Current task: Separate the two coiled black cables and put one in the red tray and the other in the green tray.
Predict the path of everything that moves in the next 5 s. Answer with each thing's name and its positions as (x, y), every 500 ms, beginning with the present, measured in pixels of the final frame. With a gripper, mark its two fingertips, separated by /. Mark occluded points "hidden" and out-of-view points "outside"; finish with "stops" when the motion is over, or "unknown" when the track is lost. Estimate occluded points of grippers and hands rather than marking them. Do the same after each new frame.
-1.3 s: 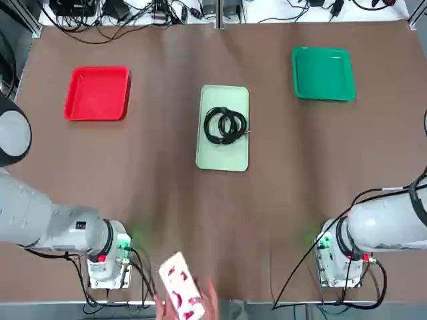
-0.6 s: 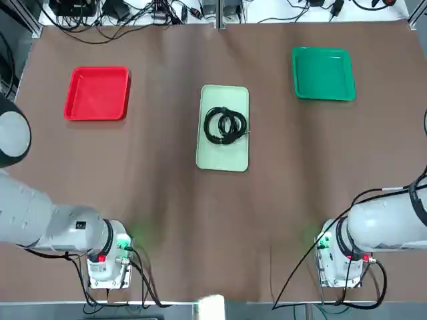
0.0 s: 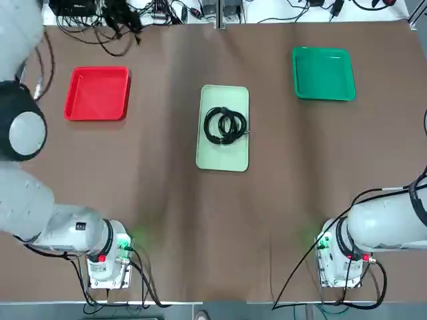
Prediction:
large coiled black cable: (222, 125) (222, 125) (222, 125) (222, 125) (222, 125) (222, 123) (221, 116) (221, 103) (222, 93) (224, 87) (226, 86)
small coiled black cable: (232, 125) (232, 125) (232, 125) (232, 125) (232, 125) (233, 121) (232, 114) (233, 101) (236, 90) (239, 84) (241, 84)
left gripper: (119, 37)/(139, 44) (148, 62)/(165, 65) (177, 86)/(191, 87) (206, 111)/(218, 108) (208, 119)/(218, 115) (210, 117)/(216, 113) (209, 109)/(213, 105) (207, 93)/(212, 89) (207, 80)/(212, 76) (209, 76)/(215, 71) (211, 75)/(217, 71)
right gripper: outside outside outside (341, 17)/(362, 22) (333, 35)/(351, 42) (319, 48)/(334, 61) (311, 58)/(322, 75) (305, 60)/(316, 79) (293, 65)/(303, 84) (274, 69)/(284, 88) (258, 67)/(267, 86)

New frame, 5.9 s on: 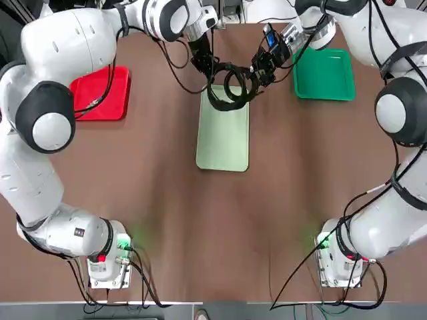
large coiled black cable: (226, 87) (226, 85) (209, 75) (192, 65) (172, 59) (141, 65) (109, 71) (96, 84) (97, 89) stops
small coiled black cable: (241, 85) (240, 82) (264, 80) (289, 78) (309, 76) (312, 76) (315, 75) stops
left gripper: (211, 76)/(217, 71) (211, 76)/(217, 71) (193, 66)/(198, 62) (175, 56)/(180, 52) (154, 50)/(158, 45) (123, 57)/(127, 53) (91, 63)/(95, 60) (79, 73)/(83, 70) (70, 60)/(83, 62) (62, 28)/(81, 31) outside
right gripper: (247, 73)/(254, 90) (248, 81)/(252, 87) (273, 77)/(276, 82) (298, 73)/(301, 78) (318, 69)/(322, 74) (322, 67)/(327, 72) (326, 65)/(333, 69) (332, 57)/(343, 61) (349, 27)/(365, 31) outside outside

